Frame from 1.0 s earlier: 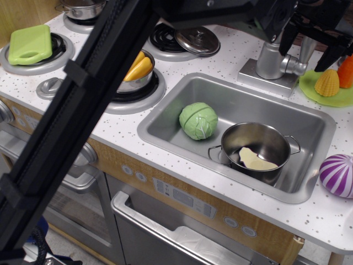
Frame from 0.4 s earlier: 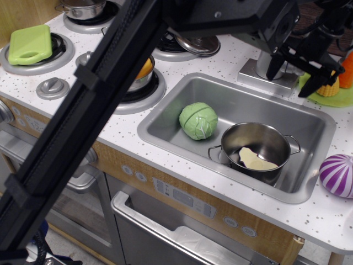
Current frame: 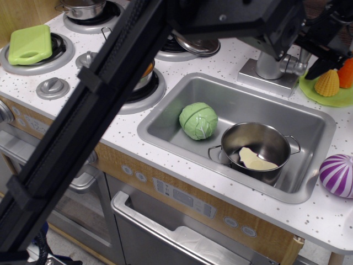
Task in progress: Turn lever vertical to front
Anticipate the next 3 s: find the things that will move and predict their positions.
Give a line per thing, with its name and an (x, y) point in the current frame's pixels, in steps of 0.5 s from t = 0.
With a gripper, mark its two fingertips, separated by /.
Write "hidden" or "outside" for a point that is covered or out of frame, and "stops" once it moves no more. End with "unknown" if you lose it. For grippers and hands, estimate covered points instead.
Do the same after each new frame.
silver faucet lever: (304, 55) (304, 55) (304, 55) (303, 57) (302, 61) (297, 73) (295, 79)
black robot gripper: (276, 59)/(308, 78) (288, 45)/(321, 62) (295, 46)/(317, 55) (294, 56)/(312, 63) (287, 69)/(308, 76) (282, 85)/(303, 91) (280, 94)/(300, 99)

